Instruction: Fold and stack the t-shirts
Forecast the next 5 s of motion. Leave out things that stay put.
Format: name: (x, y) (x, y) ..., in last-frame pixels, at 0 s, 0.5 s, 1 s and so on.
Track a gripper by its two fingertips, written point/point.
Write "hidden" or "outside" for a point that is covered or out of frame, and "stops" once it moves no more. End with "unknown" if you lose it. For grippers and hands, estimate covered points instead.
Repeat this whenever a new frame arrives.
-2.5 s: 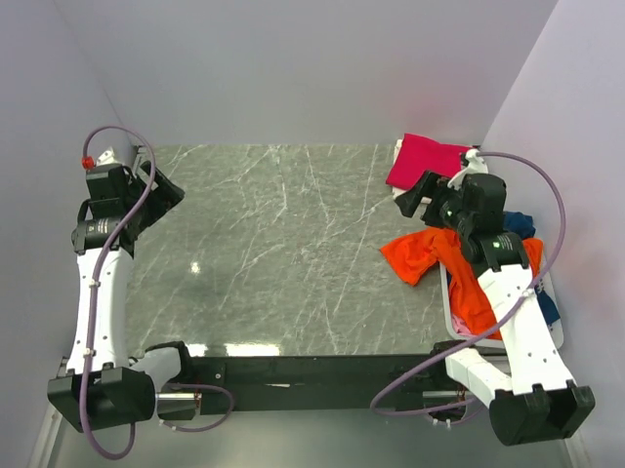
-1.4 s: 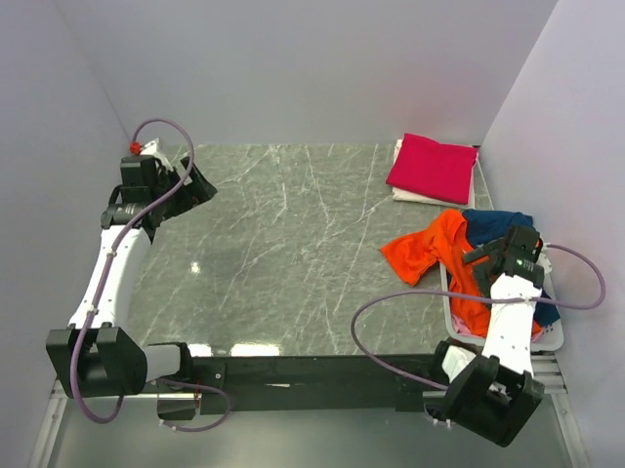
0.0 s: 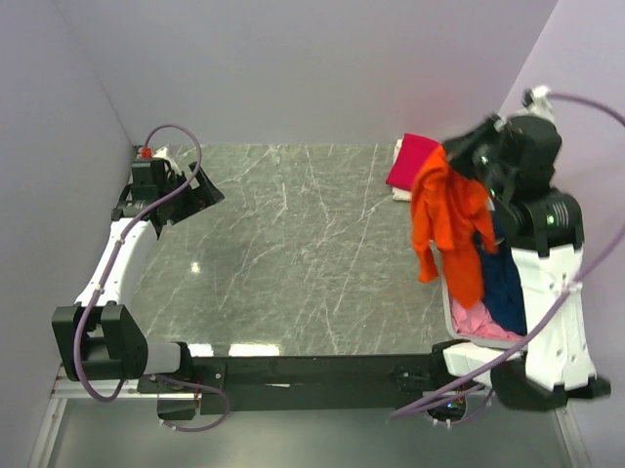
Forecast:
orange t-shirt: (451, 219) (354, 188) (301, 237) (301, 237) (301, 237) (300, 236) (306, 221) (316, 223) stops
robot's left gripper: (196, 210)/(222, 196) (193, 207)/(220, 192) (191, 230)/(217, 216) (217, 261)/(241, 249) (234, 262)/(253, 254) (247, 255)/(247, 255) (232, 218)/(232, 218) (211, 214)/(230, 204) (236, 228)/(250, 223) (245, 233)/(257, 229) (255, 232)/(260, 230)
robot's right gripper: (446, 141)/(446, 141) (363, 97)/(363, 97) (349, 223)/(368, 229) (342, 235)/(360, 240) (350, 247)/(367, 253) (353, 246)/(353, 246) (367, 202)/(367, 202) (363, 207)/(363, 207) (363, 222)/(363, 222) stops

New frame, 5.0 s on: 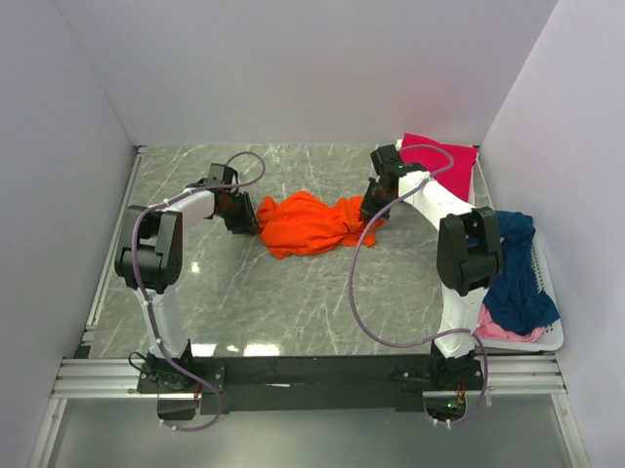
orange t-shirt: (315, 224) (314, 212) (312, 199) (309, 196) (303, 207) (298, 219) (294, 224) (321, 169) (336, 147) (327, 162) (317, 179)
robot's left gripper: (255, 232)/(260, 230) (258, 224)/(258, 224) (227, 161)/(227, 161) (201, 164)/(201, 164) (200, 192)/(200, 192) (201, 196)/(201, 196) (201, 196)/(201, 196) (190, 140)/(190, 140) (159, 123)/(159, 123) (155, 132)/(155, 132) (158, 150)/(158, 150)
robot's right gripper: (361, 222)/(361, 222) (361, 216)/(361, 216) (358, 194)/(358, 194) (382, 161)/(382, 161) (373, 203)/(386, 207) (360, 243)/(380, 248) (373, 246)/(373, 246) (391, 157)/(391, 157) (460, 113)/(460, 113) (424, 133)/(424, 133) (383, 183)/(383, 183)

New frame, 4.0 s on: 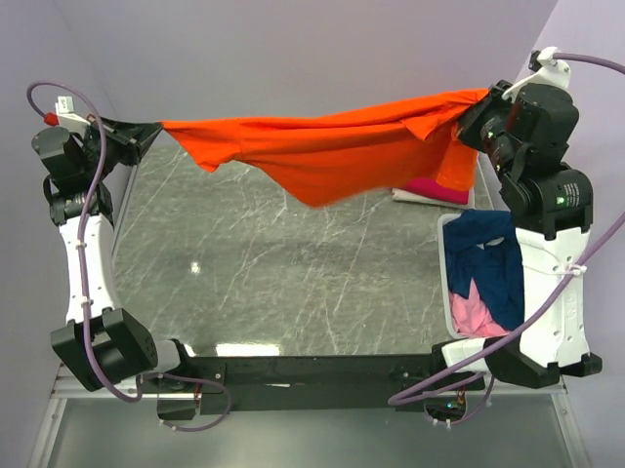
orange t-shirt: (337, 146) (327, 163) (317, 180) (304, 193) (289, 203) (285, 206) (285, 206) (286, 206) (294, 208) (308, 210) (308, 210)
robot's left gripper: (159, 125)/(159, 125) (156, 133)/(156, 133) (158, 151)/(158, 151) (165, 171)/(165, 171) (174, 198)/(174, 198) (175, 203)/(175, 203) (175, 204)/(175, 204) (174, 205)/(174, 205) (178, 231)/(179, 225) (208, 242)/(218, 226) (218, 276)/(231, 260)
robot's right gripper: (463, 111)/(463, 111) (416, 136)/(416, 136) (383, 181)/(383, 181) (348, 105)/(364, 110) (340, 217)/(361, 221) (327, 254)/(342, 256) (326, 267)/(342, 268) (332, 274)/(332, 274) (378, 247)/(378, 247) (401, 250)/(401, 250) (396, 252)/(396, 252)

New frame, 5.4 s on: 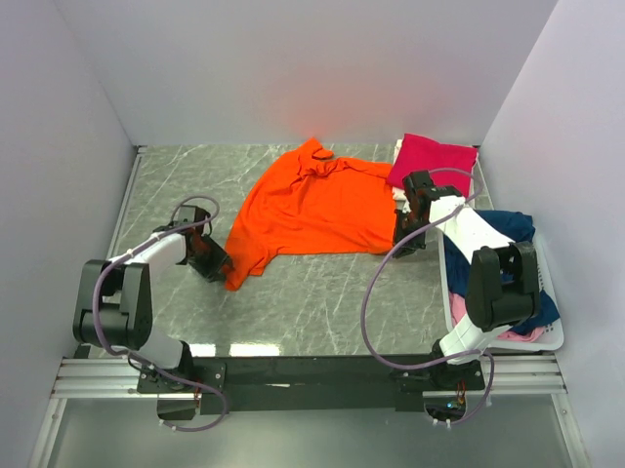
orange t-shirt: (308, 210) (309, 210) (315, 206) (316, 209) stops
robot's left gripper: (225, 277)/(232, 268) (227, 238)/(227, 238) (217, 232)/(217, 232) (224, 226)/(225, 224) (216, 237)/(227, 224) (215, 251)/(223, 243) (216, 252)/(223, 245) (222, 245)/(228, 239) (225, 247)/(232, 241) (233, 246)/(240, 239) (224, 246)/(233, 237)
robot's right gripper: (395, 256)/(395, 256) (407, 246)/(407, 246) (427, 231)/(427, 231) (421, 232)/(421, 232) (417, 232)/(417, 232) (416, 232)/(416, 232) (415, 232)/(415, 232) stops

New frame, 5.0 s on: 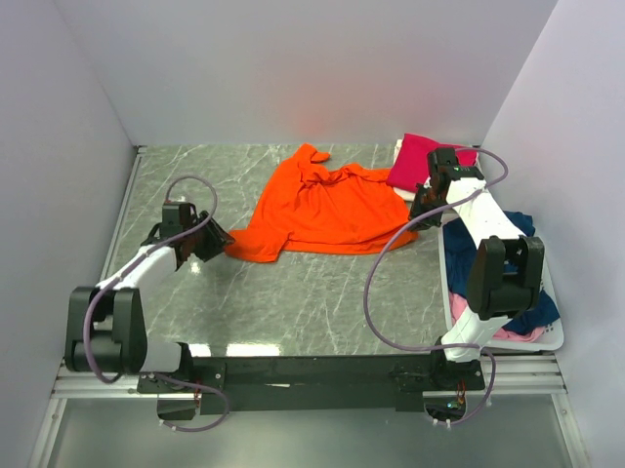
orange t-shirt: (319, 210) (319, 210) (319, 210) (319, 210) (318, 210) (310, 197) (288, 172) (261, 148) (260, 202) (277, 191) (238, 140)
robot's left gripper: (224, 248)/(234, 240) (223, 257)/(233, 249) (224, 244)/(234, 237) (227, 239)/(230, 238) (224, 241)/(224, 241) (207, 205)/(207, 205) (177, 74)/(177, 74) (83, 61)/(83, 61) (125, 46)/(125, 46) (178, 74)/(178, 74) (89, 71)/(89, 71)
robot's right gripper: (410, 230)/(410, 230) (410, 230)/(410, 230) (410, 230)/(410, 230) (410, 231)/(410, 231) (410, 231)/(410, 231) (413, 196)/(413, 196) (409, 133)/(409, 133) (423, 113)/(423, 113) (410, 109)/(410, 109) (385, 113)/(385, 113) (408, 104)/(408, 104)

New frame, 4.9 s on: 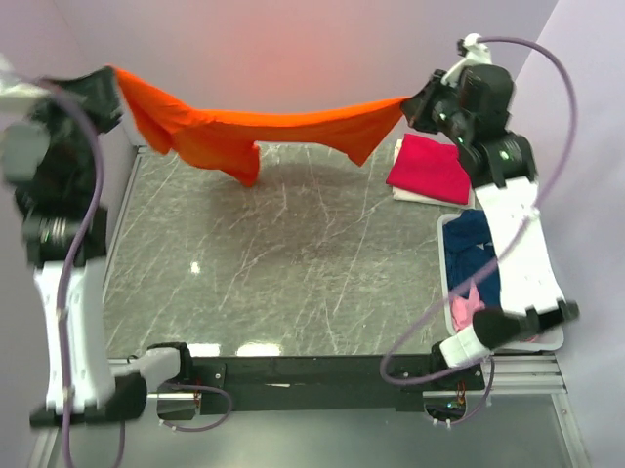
orange t-shirt: (236, 132) (252, 202) (273, 241) (280, 260) (281, 256) (281, 255) (280, 242) (280, 230) stops
robot's left gripper: (107, 65)/(107, 65) (35, 96)/(35, 96) (165, 79)/(165, 79) (224, 170)/(242, 157) (215, 223)/(233, 207) (215, 241)/(233, 226) (220, 214)/(239, 201) (224, 194)/(243, 183) (216, 201)/(235, 186) (211, 249)/(229, 233) (202, 248)/(220, 232)
robot's right gripper: (403, 103)/(403, 103) (450, 120)/(450, 120) (406, 135)/(406, 135) (367, 174)/(391, 180) (363, 206)/(386, 211) (357, 222)/(378, 227) (355, 215)/(377, 221) (353, 208)/(374, 214) (352, 212)/(373, 218) (349, 241)/(371, 245) (347, 236)/(369, 241)

